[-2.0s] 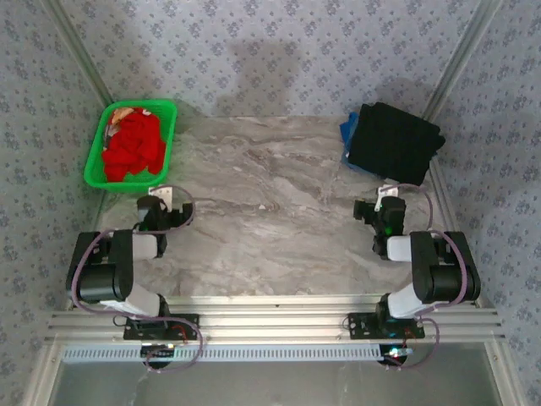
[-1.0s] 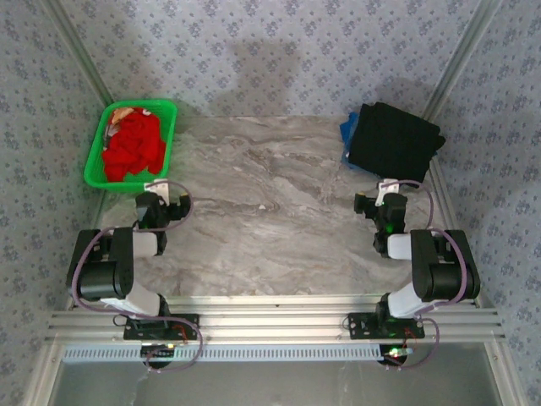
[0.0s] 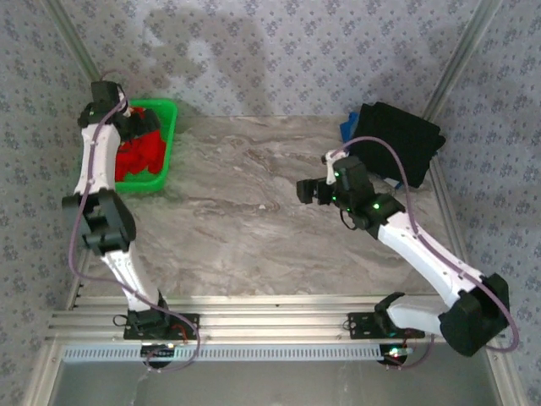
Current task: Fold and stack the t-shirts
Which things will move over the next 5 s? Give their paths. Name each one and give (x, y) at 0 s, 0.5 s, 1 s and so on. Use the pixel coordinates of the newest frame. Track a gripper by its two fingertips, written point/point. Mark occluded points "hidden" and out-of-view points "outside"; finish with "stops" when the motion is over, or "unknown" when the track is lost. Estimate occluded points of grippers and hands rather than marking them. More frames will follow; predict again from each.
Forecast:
red t-shirt with bear print: (134, 145) (134, 145) (134, 139) (135, 130) (136, 120) (220, 123) (272, 155) (274, 185) (267, 198) (265, 185) (266, 160)
robot's left gripper: (127, 138)/(154, 125) (134, 160)/(157, 148) (126, 166)/(141, 157) (136, 164)/(136, 163) (129, 76)/(129, 76) (233, 20)/(233, 19) (260, 59)/(260, 58) (207, 199)/(208, 199) (202, 191)/(224, 176) (217, 196)/(236, 183) (235, 201)/(236, 200)
robot's right gripper: (302, 184)/(333, 179) (279, 183)/(308, 177) (282, 180)/(311, 175) (282, 179)/(312, 174) (282, 168)/(310, 166) (320, 146)/(343, 155) (333, 151)/(356, 163) (317, 168)/(340, 176) (308, 185)/(328, 189) (310, 182)/(311, 182) (322, 194)/(323, 194)

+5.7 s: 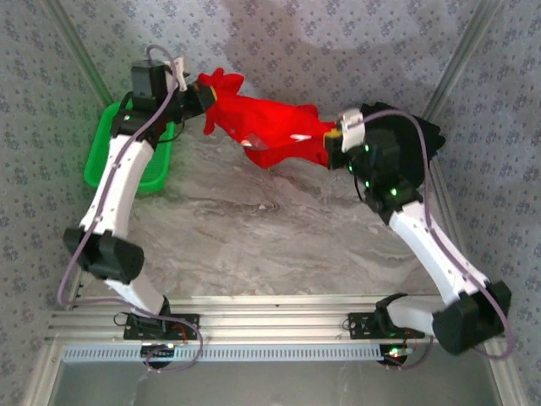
red t-shirt with bear print: (268, 126) (272, 201) (273, 216) (273, 216) (273, 216) (275, 214) (275, 215) stops
robot's left gripper: (214, 96)/(214, 96) (226, 215)/(226, 215) (213, 210)/(230, 200) (202, 260)/(221, 252) (206, 270)/(222, 266) (219, 250)/(219, 250) (196, 224)/(196, 224) (194, 240)/(194, 240) (194, 243)/(194, 243) (194, 247)/(194, 247) (192, 251)/(192, 251)
robot's right gripper: (327, 134)/(328, 133) (330, 221)/(337, 219) (328, 192)/(347, 197) (302, 216)/(320, 220) (309, 215)/(329, 220) (316, 221)/(337, 227) (302, 198)/(322, 202) (292, 205)/(309, 205) (295, 205)/(302, 205) (278, 213)/(279, 212) (259, 232)/(264, 230)

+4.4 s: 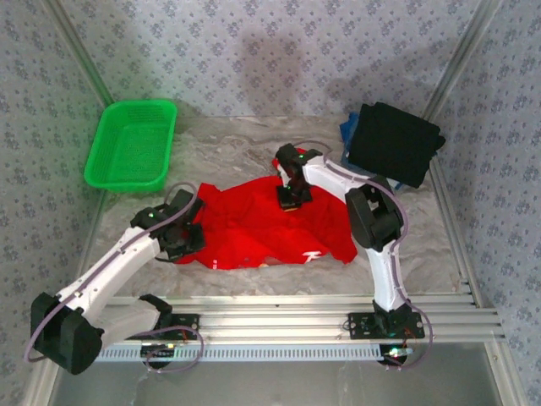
red t-shirt with bear print: (274, 218) (274, 219) (274, 219) (273, 219) (270, 219) (266, 217) (266, 217) (266, 217) (266, 217) (268, 188) (270, 158)
robot's left gripper: (194, 247)/(194, 247) (192, 250)/(192, 250) (193, 251)/(193, 251) (192, 250)/(192, 250) (191, 252)/(191, 252) (190, 253)/(190, 253) (189, 255)/(189, 255) (189, 255)/(189, 255) (188, 255)/(188, 255) (178, 214)/(178, 214) (149, 127)/(149, 127)
robot's right gripper: (287, 209)/(287, 209) (258, 227)/(259, 227) (283, 197)/(296, 199) (297, 195)/(308, 199) (280, 201)/(290, 204) (274, 197)/(283, 200) (278, 200)/(286, 202) (273, 197)/(282, 198) (278, 197)/(279, 197) (294, 152)/(294, 152) (375, 97)/(376, 97)

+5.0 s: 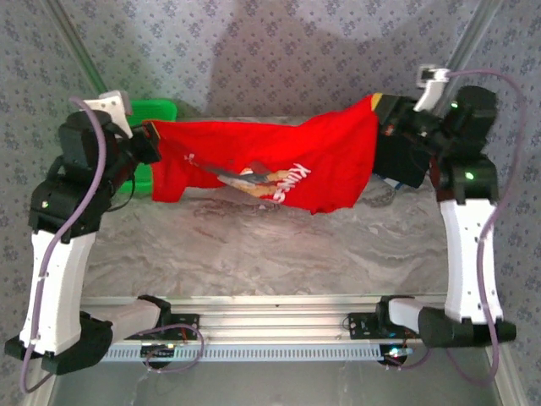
red t-shirt with bear print: (270, 158) (275, 157) (285, 155) (279, 109) (269, 124) (267, 162) (266, 198) (267, 217) stops
robot's left gripper: (150, 128)/(150, 128) (150, 95)/(150, 95) (180, 74)/(180, 74) (167, 37)/(167, 37) (181, 117)/(181, 117) (181, 234)/(181, 234) (171, 256)/(171, 256) (173, 267)/(173, 267) (166, 259)/(166, 259) (171, 252)/(171, 252) (174, 248)/(174, 248)
robot's right gripper: (374, 98)/(374, 98) (418, 70)/(419, 70) (389, 49)/(390, 49) (399, 2)/(400, 2) (388, 89)/(389, 89) (365, 217)/(365, 217) (374, 239)/(375, 239) (384, 245)/(384, 246) (363, 229)/(364, 230) (351, 210)/(352, 210) (340, 196)/(341, 196)

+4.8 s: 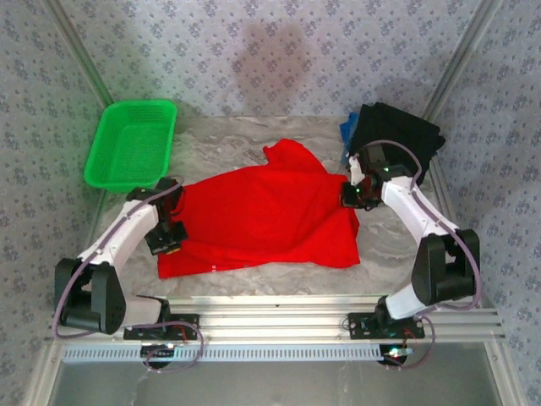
red t-shirt with bear print: (265, 216) (264, 214) (263, 213) (261, 211) (260, 211) (259, 210) (258, 209) (256, 207) stops
robot's left gripper: (173, 250)/(173, 250) (175, 246)/(175, 246) (178, 240)/(178, 240) (180, 233)/(180, 233) (182, 227)/(182, 227) (183, 226)/(183, 226) (184, 228)/(184, 228) (159, 230)/(159, 230) (153, 250)/(153, 250) (155, 251)/(155, 251) (152, 246)/(158, 243)
robot's right gripper: (344, 202)/(344, 202) (332, 188)/(332, 187) (317, 181)/(318, 180) (311, 176)/(311, 176) (303, 171)/(303, 171) (293, 166)/(294, 166) (294, 167)/(294, 167) (308, 172)/(309, 171) (314, 169)/(315, 168) (310, 170)/(311, 170) (300, 166)/(302, 165)

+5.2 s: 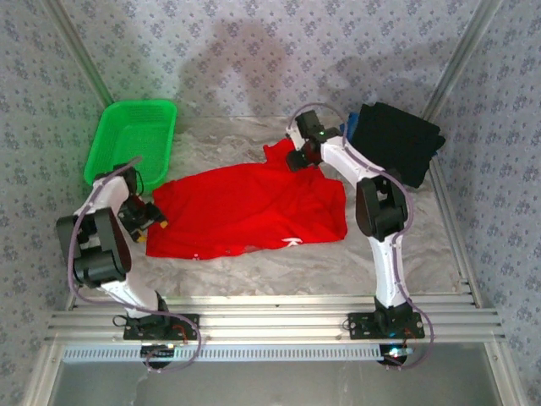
robot's left gripper: (146, 238)/(162, 228) (144, 241)/(165, 220) (159, 253)/(177, 234) (161, 256)/(178, 237) (161, 254)/(179, 234) (158, 208)/(181, 188) (186, 217)/(214, 207) (183, 224)/(211, 215) (182, 226)/(210, 217) (182, 233)/(210, 224) (173, 254)/(200, 240)
robot's right gripper: (294, 164)/(306, 159) (326, 191)/(347, 192) (319, 224)/(335, 226) (347, 236)/(349, 237) (354, 248)/(370, 256) (302, 178)/(321, 181) (281, 205)/(293, 202) (286, 209)/(296, 207) (288, 208)/(290, 208) (289, 202)/(290, 202) (289, 203)/(295, 202)

